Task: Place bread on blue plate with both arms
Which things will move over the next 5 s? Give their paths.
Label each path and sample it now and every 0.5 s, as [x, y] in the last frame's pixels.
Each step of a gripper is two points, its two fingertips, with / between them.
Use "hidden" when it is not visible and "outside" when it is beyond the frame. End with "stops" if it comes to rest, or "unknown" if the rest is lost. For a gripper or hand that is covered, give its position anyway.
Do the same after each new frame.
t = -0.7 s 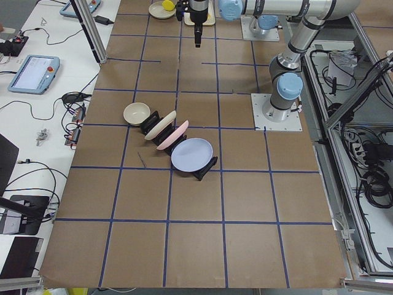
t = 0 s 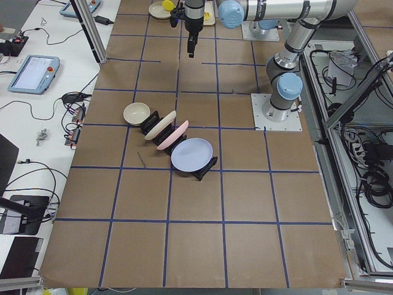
blue plate: [192, 155] [192, 155] [192, 155] [192, 155] [192, 155] [192, 155] [192, 154] [198, 149] [198, 130] [194, 101] [191, 72]
yellow bread: [199, 17] [199, 17] [199, 17] [199, 17] [199, 17] [199, 17] [199, 17] [199, 17] [199, 15] [199, 11] [198, 7]
left gripper: [191, 58]/[192, 54] [190, 99]/[192, 94] [189, 141]/[193, 135] [187, 168]/[191, 161] [183, 175]/[187, 167] [179, 181]/[183, 173] [177, 180]/[182, 172] [178, 170]/[181, 165] [179, 148]/[181, 145] [179, 118]/[182, 115] [179, 87]/[182, 85]
right gripper: outside outside outside [199, 9]/[199, 6] [199, 13]/[198, 10] [198, 17]/[197, 13] [198, 18]/[197, 14] [198, 21]/[197, 17] [198, 20]/[197, 16] [198, 15]/[197, 12] [198, 10]/[197, 7]

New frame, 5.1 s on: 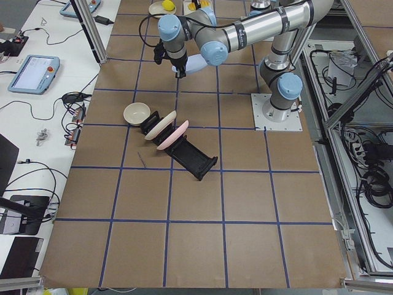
blue plate: [190, 64] [187, 63] [183, 62] stops
yellow bread: [198, 6] hidden hidden hidden hidden hidden [175, 49] [179, 52] [182, 55] [181, 56] [180, 58]
left gripper: [179, 78]/[182, 76] [177, 74]/[180, 71] [176, 69]/[177, 66] [176, 67]/[175, 63] [179, 77]/[179, 73] [184, 72]/[184, 68] [187, 68]/[187, 64] stops
right gripper: [198, 9]/[197, 6] outside outside outside outside outside [172, 57]/[172, 52] [176, 59]/[176, 55] [179, 61]/[179, 57] [180, 57]/[180, 53] [181, 53]/[181, 49]

